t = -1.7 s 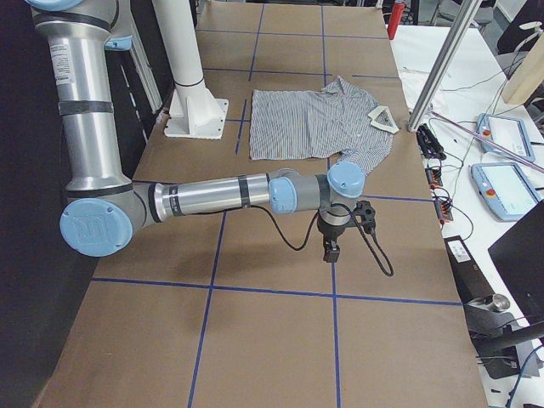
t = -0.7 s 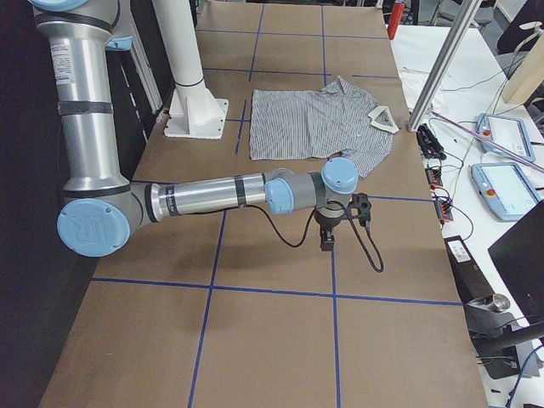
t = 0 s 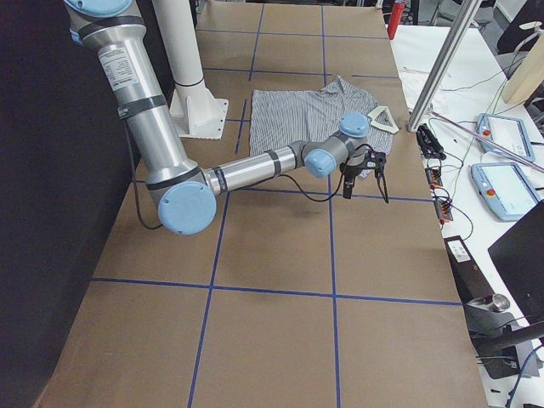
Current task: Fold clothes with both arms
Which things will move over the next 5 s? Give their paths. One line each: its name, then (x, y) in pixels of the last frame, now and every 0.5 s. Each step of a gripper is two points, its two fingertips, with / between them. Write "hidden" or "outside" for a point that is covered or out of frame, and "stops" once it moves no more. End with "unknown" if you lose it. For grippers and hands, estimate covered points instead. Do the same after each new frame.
robot's left gripper: outside/(312, 1) outside/(312, 1) outside/(312, 0) outside outside outside outside outside (323, 5)/(320, 9) (336, 39)/(334, 45) (343, 64)/(343, 70)
robot's right gripper: (349, 181)/(346, 201) (367, 171)/(363, 187) (363, 173)/(359, 186) (363, 171)/(361, 182) (361, 176)/(361, 176) (360, 152)/(360, 152) (361, 131)/(361, 131) (366, 132)/(366, 133) (367, 112)/(363, 125) (352, 100)/(348, 118) (348, 102)/(343, 121)

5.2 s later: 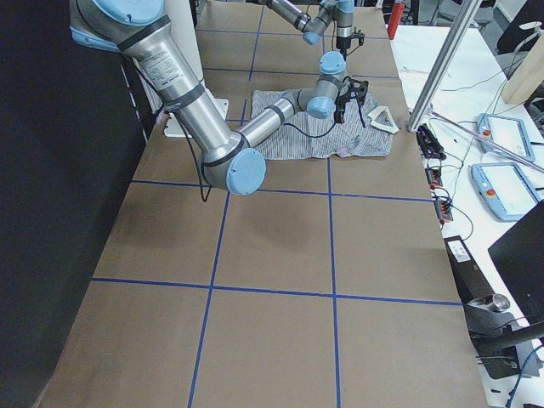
robot's left gripper: (341, 70)/(341, 75) (337, 76)/(337, 80) (337, 79)/(337, 80) (343, 82)/(343, 82) (347, 99)/(347, 99) (348, 98)/(348, 100) (331, 88)/(331, 92) (324, 86)/(324, 89) stops
robot's right gripper: (347, 103)/(342, 122) (347, 103)/(342, 122) (347, 103)/(342, 123) (347, 104)/(342, 123) (347, 105)/(342, 124) (345, 108)/(339, 127) (315, 125)/(308, 143) (279, 136)/(269, 150) (261, 146)/(250, 158) (257, 149)/(246, 159) (258, 152)/(248, 161)

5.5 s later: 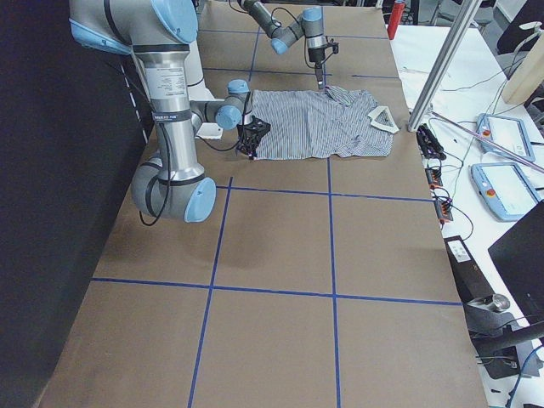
robot's left gripper: (320, 87)/(321, 91) (316, 86)/(316, 89) (281, 89)/(283, 93) (261, 91)/(264, 96) (257, 89)/(260, 95) (256, 90)/(258, 95) (256, 90)/(256, 90) (253, 84)/(253, 84) (242, 79)/(242, 79) (242, 75)/(242, 75) (284, 76)/(284, 76)
robot's right gripper: (256, 156)/(251, 160) (253, 154)/(253, 154) (253, 149)/(253, 149) (253, 149)/(253, 149) (253, 149)/(253, 149) (253, 148)/(253, 149) (253, 148)/(253, 149) (248, 147)/(247, 148) (231, 142)/(231, 142) (242, 136)/(242, 136) (285, 132)/(285, 133)

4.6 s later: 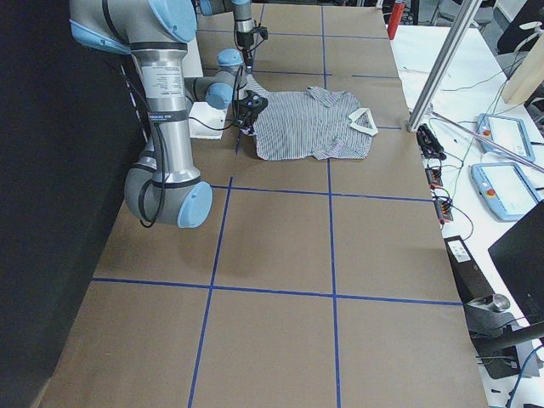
striped polo shirt: (309, 122) (319, 123) (329, 124) stops
robot's left gripper: (250, 75)/(250, 75) (297, 74)/(297, 74) (324, 70)/(324, 70) (339, 74)/(339, 74) (348, 80)/(348, 80) (350, 82)/(350, 82) (348, 81)/(348, 82) stops
robot's right gripper: (253, 133)/(253, 133) (297, 135)/(297, 135) (331, 139)/(330, 139) (353, 141)/(352, 142) (358, 146)/(358, 146) (357, 148)/(355, 150) (360, 144)/(354, 150) (340, 142)/(333, 151) (317, 146)/(308, 156) (308, 150)/(299, 159) (307, 152)/(298, 161)

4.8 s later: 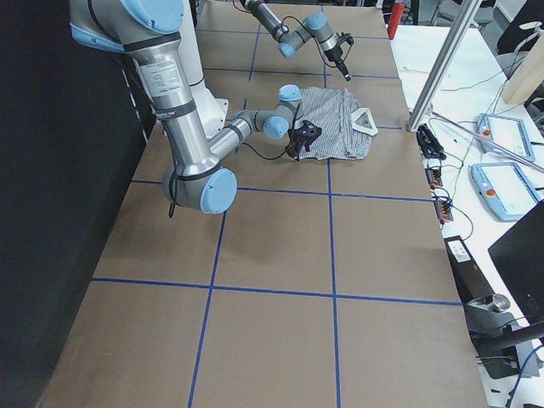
striped polo shirt: (333, 124) (326, 126) (320, 127) (306, 131) (283, 139) (275, 141) (275, 141) (275, 141) (275, 141) (278, 139) (288, 133)
robot's left gripper: (346, 78)/(348, 82) (346, 78)/(349, 81) (346, 77)/(349, 80) (338, 77)/(340, 79) (317, 77)/(321, 78) (282, 90)/(285, 93) (275, 96)/(278, 100) (276, 97)/(278, 102) (273, 99)/(276, 103) (274, 100)/(275, 102) (282, 93)/(282, 93)
robot's right gripper: (307, 152)/(298, 160) (305, 154)/(300, 159) (296, 151)/(296, 152) (246, 144)/(246, 144) (219, 142)/(215, 146) (248, 130)/(234, 142) (260, 137)/(245, 149) (264, 140)/(249, 153) stops

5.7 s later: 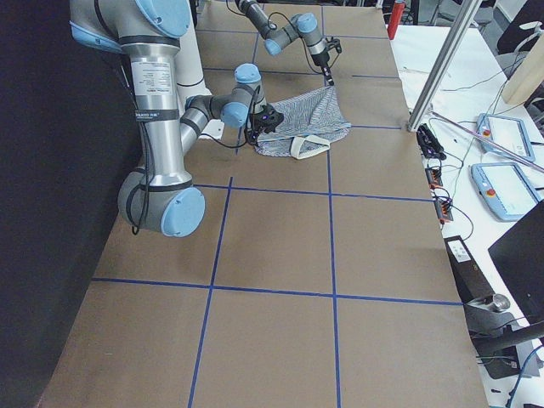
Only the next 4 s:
striped polo shirt: (302, 124) (307, 122) (312, 119) stops
robot's left gripper: (331, 86)/(331, 86) (357, 87)/(358, 89) (345, 75)/(346, 79) (337, 69)/(337, 72) (336, 67)/(336, 71) (335, 67)/(336, 71) (335, 67)/(336, 70) (335, 66)/(335, 69) (332, 62)/(333, 66)
robot's right gripper: (273, 133)/(257, 146) (277, 127)/(262, 141) (286, 118)/(273, 131) (275, 116)/(270, 129) (267, 116)/(267, 127) (267, 119)/(268, 129) (265, 130)/(267, 139) (261, 141)/(265, 150) (273, 124)/(277, 134)

